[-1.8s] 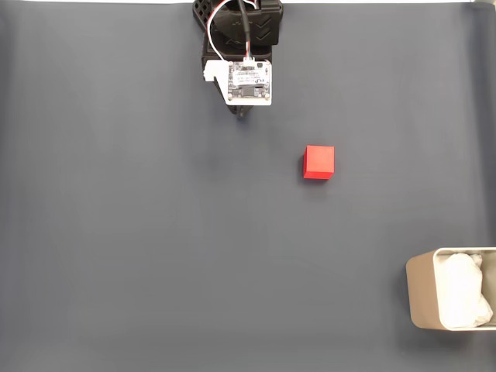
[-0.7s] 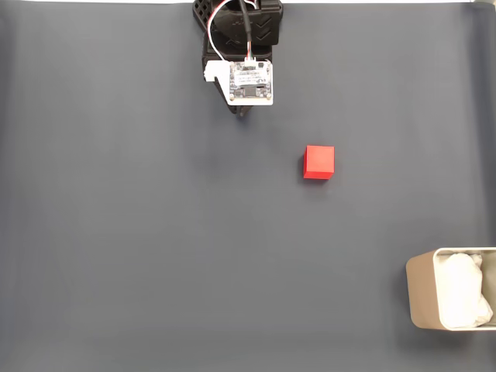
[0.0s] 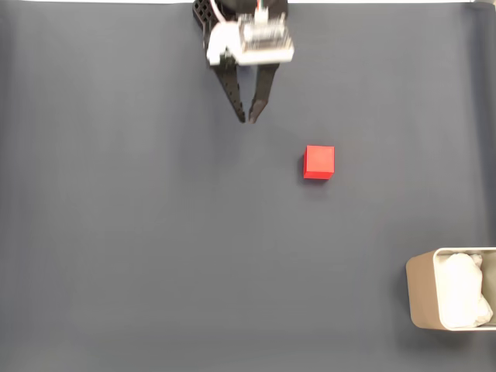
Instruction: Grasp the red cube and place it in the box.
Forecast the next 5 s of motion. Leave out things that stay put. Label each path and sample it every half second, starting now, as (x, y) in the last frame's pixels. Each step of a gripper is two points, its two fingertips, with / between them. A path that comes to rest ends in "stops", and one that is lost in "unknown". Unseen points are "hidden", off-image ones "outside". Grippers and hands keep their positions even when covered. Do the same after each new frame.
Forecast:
gripper: (279, 120)/(279, 120) (286, 107)/(286, 107) (271, 137)/(271, 137) (294, 158)/(294, 158) (330, 139)/(330, 139) (342, 131)/(364, 118) (335, 131)/(375, 107) (327, 138)/(376, 111) (321, 143)/(372, 115) (322, 149)/(373, 121) (321, 151)/(371, 124)

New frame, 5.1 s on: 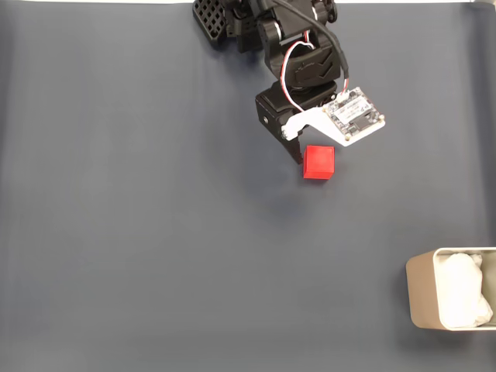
red cube: (319, 162) (319, 162) (322, 163) (327, 162) (332, 161) (337, 160) (339, 159) (338, 159) (343, 161) (372, 173) (403, 198)
gripper: (321, 151)/(371, 123) (324, 151)/(373, 122) (324, 151)/(374, 123) (328, 153)/(377, 124) (335, 155)/(384, 125) (339, 154)/(387, 123) (340, 157)/(381, 130) (339, 157)/(359, 144) (343, 158)/(360, 147) (375, 167)/(396, 155) (414, 196)/(437, 182)

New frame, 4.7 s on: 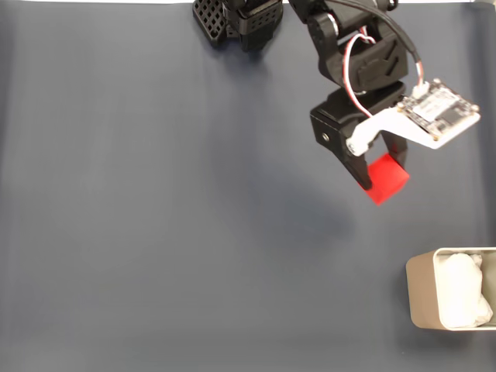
red cube: (385, 178) (415, 211) (444, 244) (472, 270) (486, 274) (476, 279) (467, 284) (457, 287) (448, 284) stops
gripper: (389, 177)/(410, 164) (425, 206)/(449, 192) (449, 238)/(473, 224) (479, 263)/outside (493, 268)/outside (489, 273)/outside (486, 274)/outside (492, 275)/outside outside outside outside

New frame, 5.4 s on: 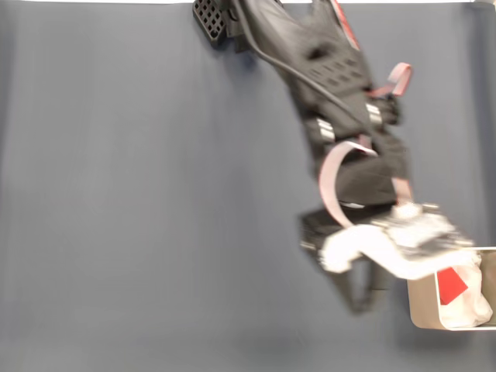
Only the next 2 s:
gripper: (396, 287)/(396, 287) (294, 195)/(294, 195) (275, 151)/(275, 151) (262, 113)/(262, 113) (259, 104)/(259, 104)

